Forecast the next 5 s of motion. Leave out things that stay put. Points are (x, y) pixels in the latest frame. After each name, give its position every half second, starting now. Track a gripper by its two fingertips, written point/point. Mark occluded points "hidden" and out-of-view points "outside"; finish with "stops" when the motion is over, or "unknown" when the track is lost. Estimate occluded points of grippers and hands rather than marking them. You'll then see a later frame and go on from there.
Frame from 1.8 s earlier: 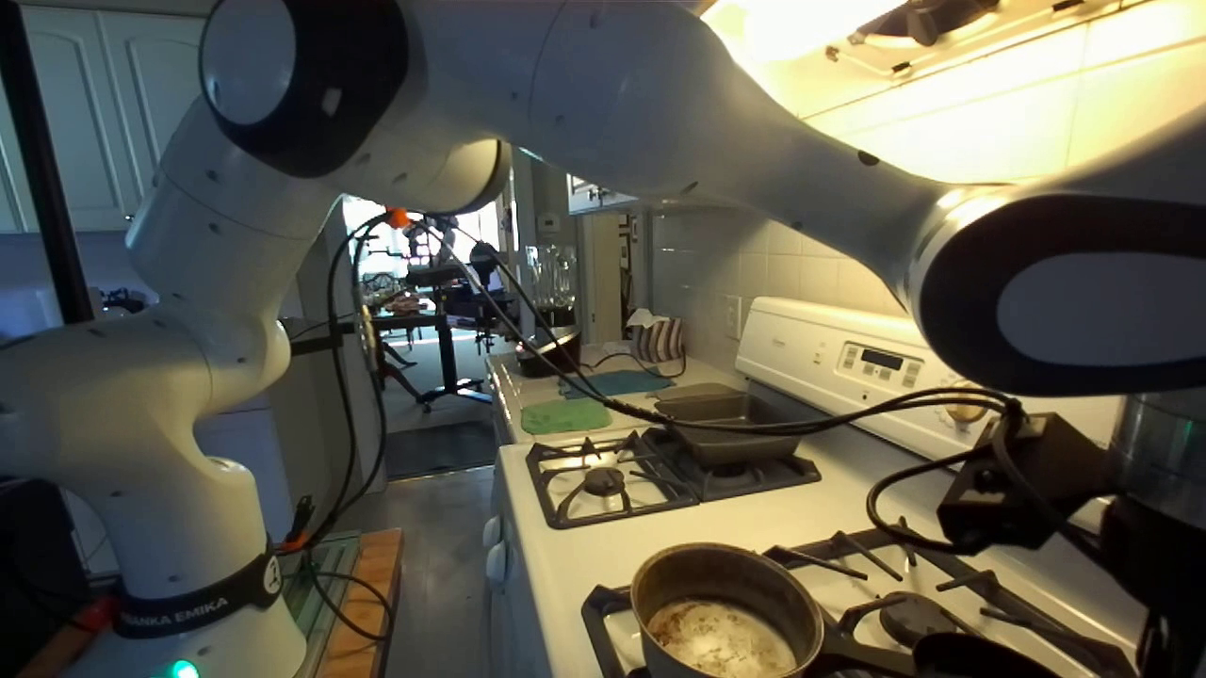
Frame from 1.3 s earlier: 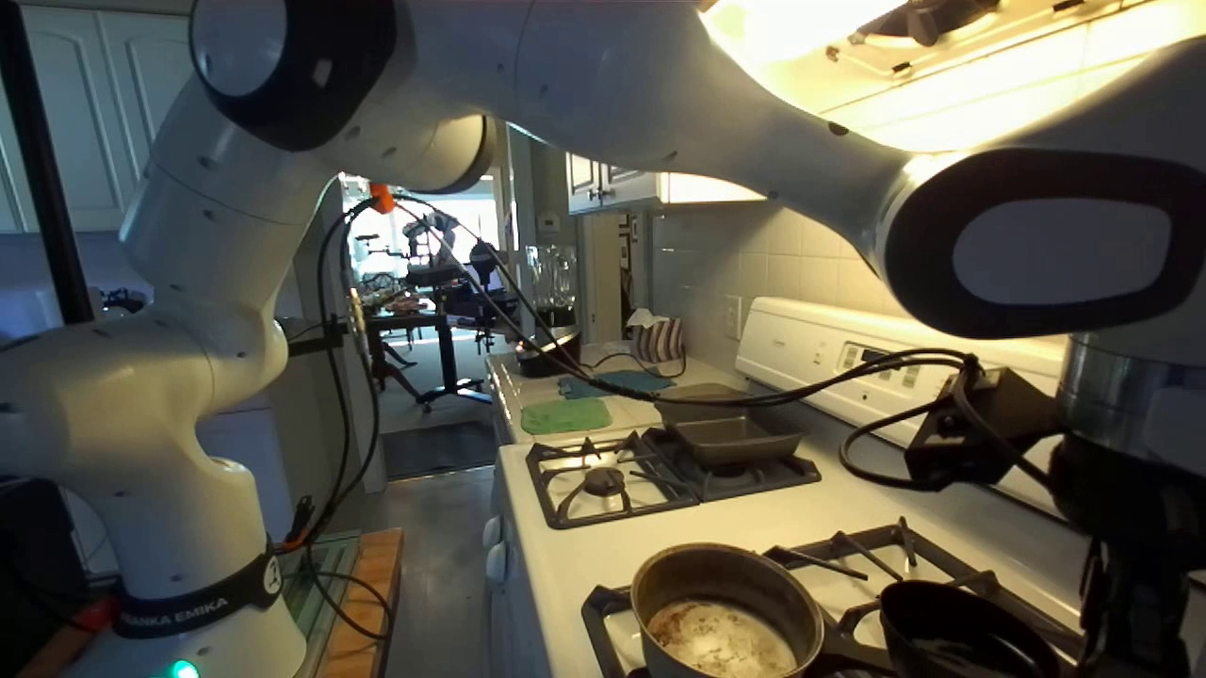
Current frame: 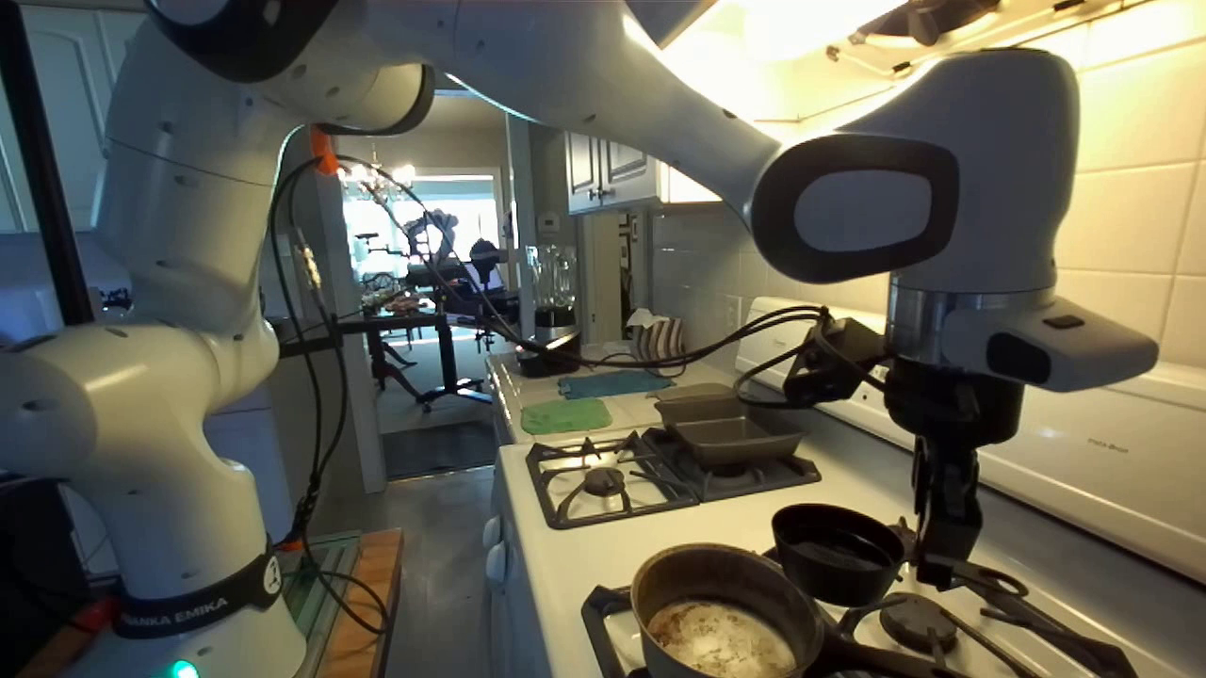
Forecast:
black measuring cup: (857, 556) (843, 546) (829, 536) (817, 528) (815, 523) (812, 513) (811, 505) (813, 501) (813, 498) (813, 490) (815, 478)
gripper: (934, 586)/(931, 568) (915, 571)/(913, 553) (900, 543)/(895, 526) (891, 525)/(884, 508) (885, 515)/(878, 498) (882, 498)/(873, 480) (880, 487)/(871, 469) (882, 482)/(872, 464) (882, 481)/(871, 463) (878, 472)/(866, 455) (879, 454)/(867, 438)

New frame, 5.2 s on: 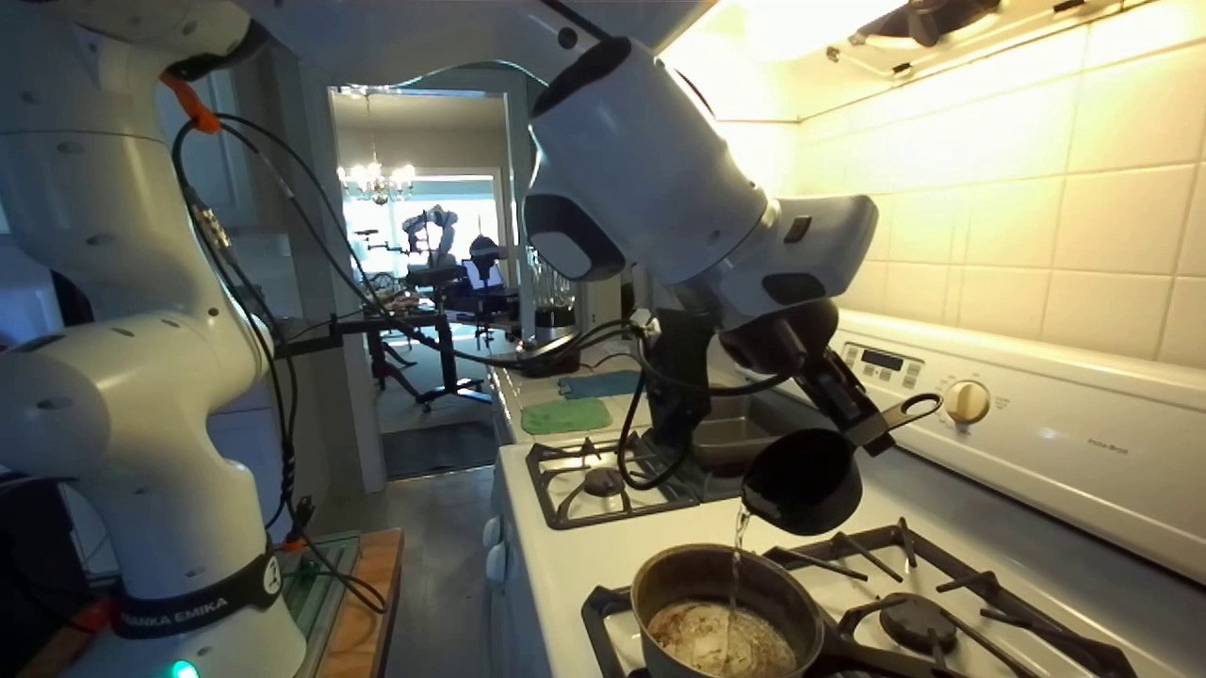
black measuring cup: (818, 473) (818, 462) (818, 444) (818, 435) (819, 426) (819, 417) (817, 409) (815, 404) (813, 404) (801, 422) (778, 460)
gripper: (880, 449)/(867, 433) (879, 437)/(866, 422) (877, 418)/(863, 403) (876, 408)/(861, 393) (876, 403)/(861, 388) (875, 387)/(860, 373) (872, 380)/(856, 366) (869, 372)/(853, 358) (867, 372)/(851, 358) (855, 395)/(840, 381) (844, 444)/(830, 428)

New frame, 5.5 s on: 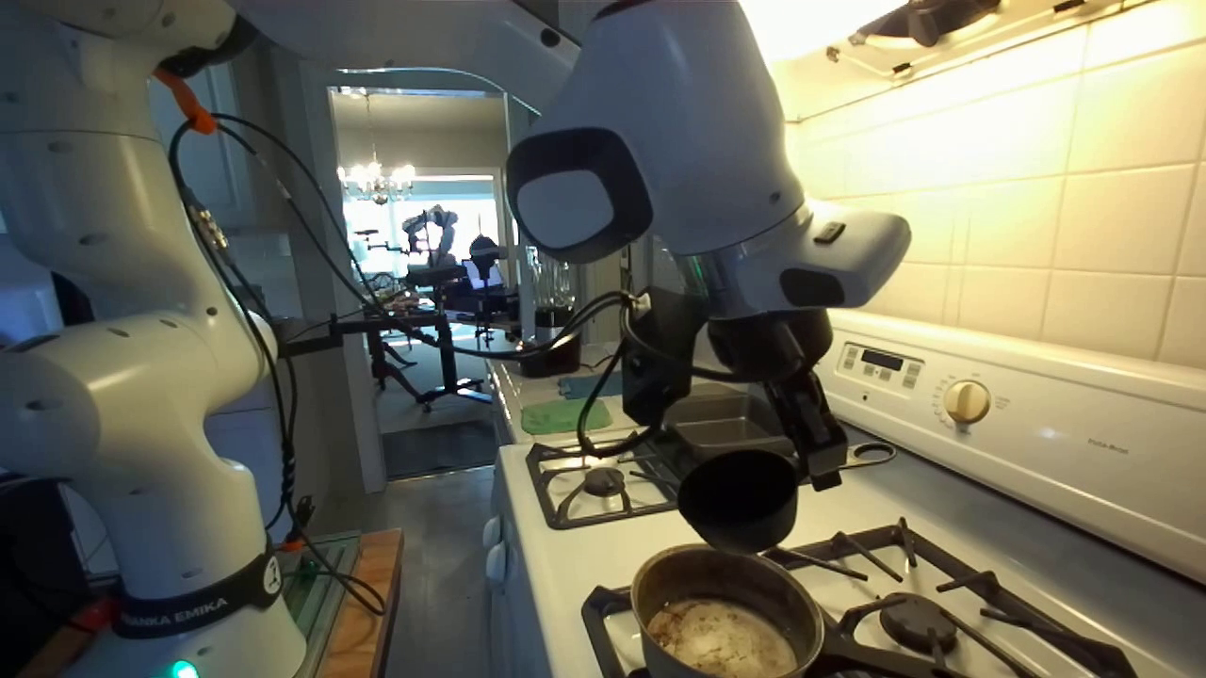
black measuring cup: (756, 495) (784, 502) (832, 549) (889, 613) hidden hidden hidden hidden hidden hidden hidden
gripper: (826, 486)/(816, 468) (853, 506)/(847, 486) (911, 567)/(907, 544) (991, 659)/(986, 628) outside outside outside outside outside outside outside

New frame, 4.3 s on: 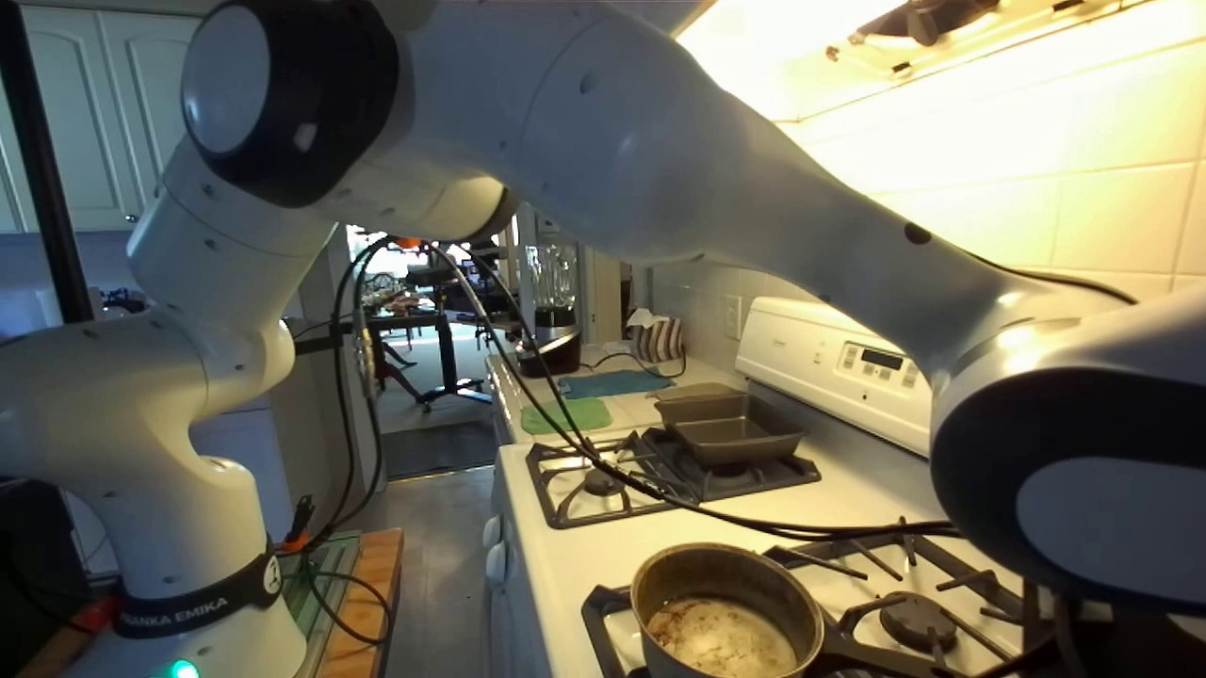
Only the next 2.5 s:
gripper: outside outside outside outside/(1074, 645) (944, 624)/(918, 521) (851, 548)/(811, 466)

